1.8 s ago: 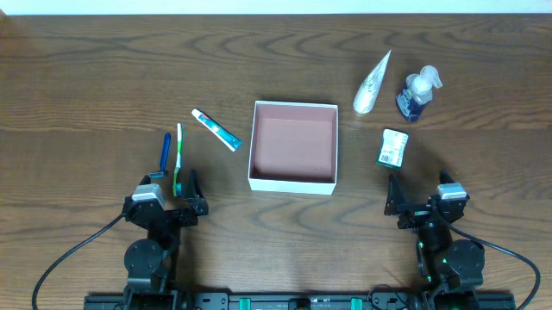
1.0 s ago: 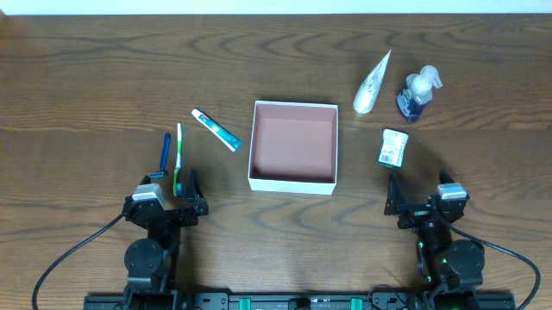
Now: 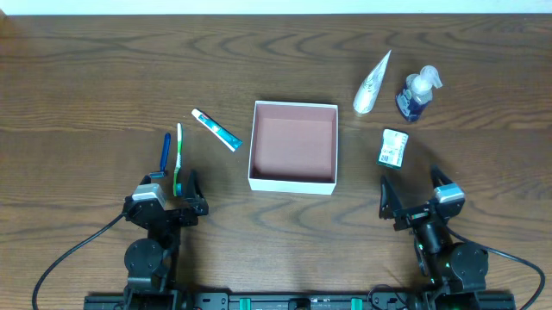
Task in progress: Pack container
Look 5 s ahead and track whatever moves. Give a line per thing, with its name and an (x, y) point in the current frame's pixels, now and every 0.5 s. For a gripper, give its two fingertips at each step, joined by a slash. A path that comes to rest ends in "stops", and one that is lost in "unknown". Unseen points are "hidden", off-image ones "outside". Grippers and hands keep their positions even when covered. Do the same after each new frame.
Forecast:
white cosmetic tube: (371, 85) (371, 85) (371, 85) (371, 85) (372, 86) (373, 87) (382, 84) (375, 83) (331, 97) (286, 111) (275, 110)
robot's right gripper: (387, 176)/(431, 167) (388, 128)/(436, 120) (357, 52)/(396, 45) (364, 66)/(401, 75) (371, 69)/(394, 77) (384, 71)/(384, 71) (392, 67)/(392, 67) (381, 73)/(381, 73) (309, 89)/(309, 89) (283, 95)/(283, 95) (279, 91)/(279, 91)

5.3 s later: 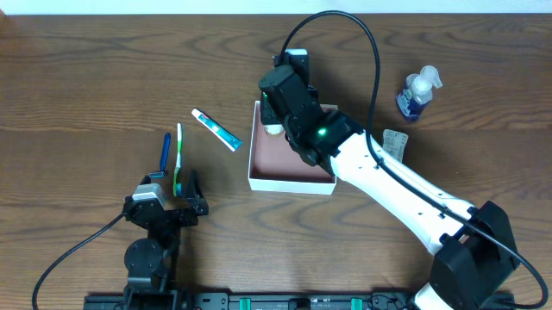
robot's right gripper: (278, 88)/(278, 88) (277, 85)/(277, 85) (272, 86)/(272, 86) (259, 83)/(279, 83) (263, 88)/(266, 88) (268, 89)/(268, 89) (271, 88)/(273, 88) (254, 88)/(283, 92) (312, 59)/(359, 66) (387, 106)/(428, 121) (376, 138)/(417, 151)

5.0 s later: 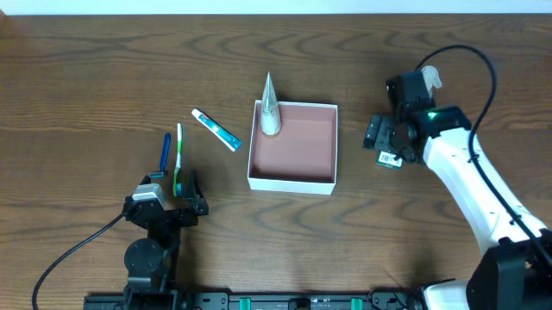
green and white soap packet: (392, 148) (392, 148) (392, 148) (391, 148) (391, 148) (394, 149) (394, 150) (395, 135) (349, 140) (303, 145) (274, 148)
robot's right gripper: (376, 138)/(417, 151) (380, 146)/(420, 154) (376, 145)/(412, 148) (383, 147)/(403, 148) (382, 146)/(403, 148) (387, 149)/(405, 150) (390, 151)/(401, 152) (391, 132)/(401, 133) (358, 124)/(367, 125) (301, 138)/(310, 138) (271, 145)/(279, 146)

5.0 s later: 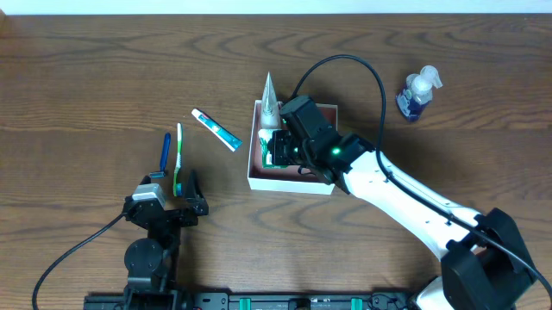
robot's right gripper: (271, 145)/(279, 146) (274, 142)/(282, 143) (268, 141)/(277, 142) (262, 149)/(272, 150) (259, 149)/(274, 150) (274, 148)/(292, 148) (354, 108)/(384, 115) (428, 70)/(470, 77) (414, 73)/(458, 74) (422, 75)/(465, 73) (419, 75)/(455, 72)

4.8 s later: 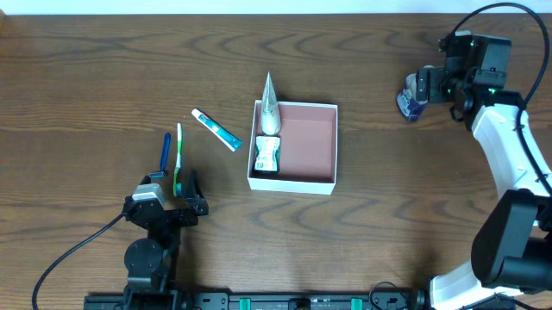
blue pump bottle: (417, 94) (417, 94) (417, 94) (416, 95) (409, 97) (392, 100) (364, 105) (329, 112) (300, 118) (298, 121) (297, 121)
robot's right gripper: (420, 77)/(459, 74) (417, 75)/(449, 72) (412, 80)/(438, 77) (418, 77)/(430, 76) (418, 78)/(430, 77) (404, 66)/(418, 66) (361, 85)/(374, 88) (313, 96)/(326, 98) (303, 94)/(315, 96) stops

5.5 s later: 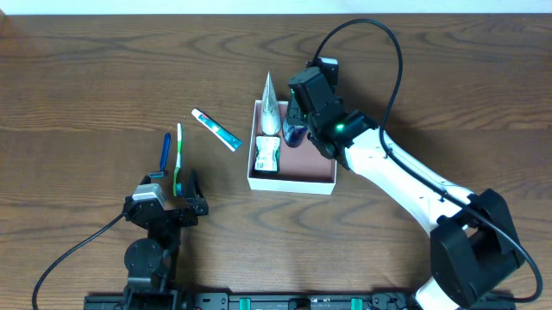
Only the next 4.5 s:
robot's right gripper: (300, 96)/(312, 97) (299, 95)/(311, 97) (297, 95)/(311, 97) (294, 93)/(310, 95) (290, 83)/(314, 85) (326, 110)/(331, 110) (317, 125)/(321, 125) (319, 119)/(326, 120) (309, 121)/(316, 122) (304, 118)/(311, 120)

